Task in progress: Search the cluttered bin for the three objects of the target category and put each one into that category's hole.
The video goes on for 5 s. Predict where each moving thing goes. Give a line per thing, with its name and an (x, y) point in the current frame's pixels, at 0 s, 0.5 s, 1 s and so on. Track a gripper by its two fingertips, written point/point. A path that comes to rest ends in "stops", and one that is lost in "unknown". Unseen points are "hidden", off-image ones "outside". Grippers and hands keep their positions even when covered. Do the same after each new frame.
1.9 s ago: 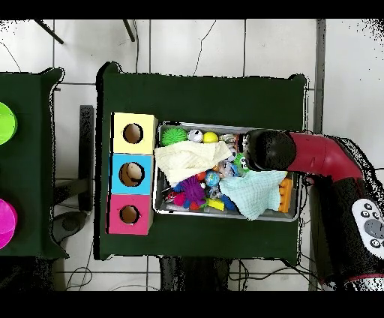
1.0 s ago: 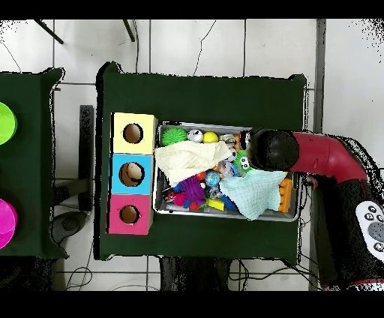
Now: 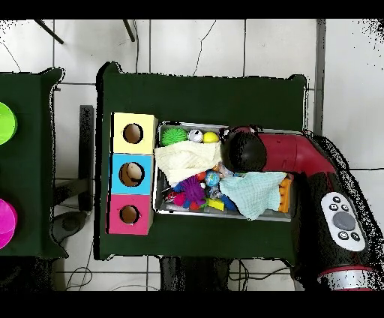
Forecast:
gripper: (232, 130)/(244, 128) (233, 140)/(245, 138) (236, 142)/(248, 140) (238, 143)/(250, 142) (232, 148)/(243, 146) (225, 150)/(236, 148) (227, 149)/(238, 148) (232, 149)/(244, 148) (240, 147)/(251, 147) (241, 141)/(252, 140) (239, 139)/(250, 138)

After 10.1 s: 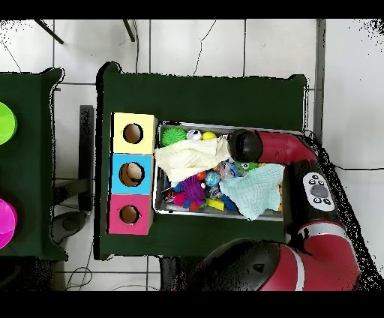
gripper: (243, 137)/(243, 137) (245, 139)/(245, 138) (251, 137)/(251, 137) (252, 137)/(253, 137) (251, 140)/(251, 140) (252, 139)/(252, 139) (253, 137)/(253, 137) (256, 132)/(256, 132) (253, 129)/(254, 129) (244, 128)/(244, 128) (230, 132)/(230, 132)

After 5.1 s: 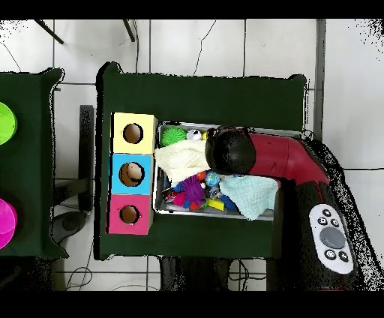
gripper: (229, 132)/(230, 132) (226, 132)/(227, 131) (223, 133)/(223, 133) (213, 140)/(213, 140) (204, 140)/(205, 140) (194, 141)/(195, 141) (187, 150)/(187, 150) (188, 153)/(189, 153) (178, 156)/(179, 156) (168, 160)/(168, 160) (163, 169)/(163, 169)

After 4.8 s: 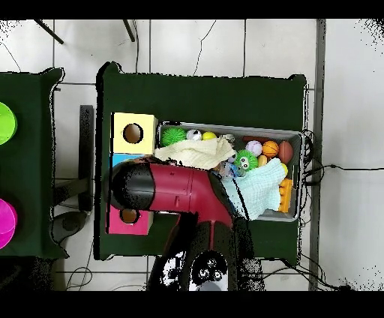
small orange-brown toy animal: hidden hidden hidden hidden hidden hidden hidden (154, 230) (145, 233) (136, 235) (134, 236)
green plastic bowl: (0, 123) (0, 123) (0, 123) (0, 123) (0, 123) (0, 122) (0, 121) (0, 120) (0, 115) (0, 111) (0, 111)
gripper: (163, 167)/(163, 167) (161, 173)/(162, 173) (156, 182)/(157, 182) (151, 184)/(151, 184) (151, 184)/(151, 184) (153, 199)/(154, 199) (159, 215)/(159, 215) (158, 226)/(158, 226) (147, 232)/(147, 232) (140, 233)/(140, 233) (139, 234)/(139, 234)

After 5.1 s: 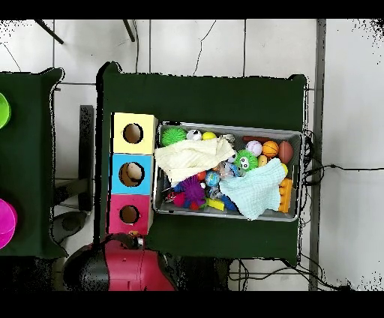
small orange-brown toy animal: (133, 236) (132, 238) (129, 241) (126, 241) (124, 238) (122, 234) (122, 227) (127, 222) stops
gripper: (139, 234)/(139, 234) (140, 237)/(141, 237) (137, 241)/(137, 241) (134, 241)/(134, 241) (133, 237)/(133, 237) (129, 232)/(129, 232) (128, 223)/(129, 223) (134, 220)/(134, 220) stops

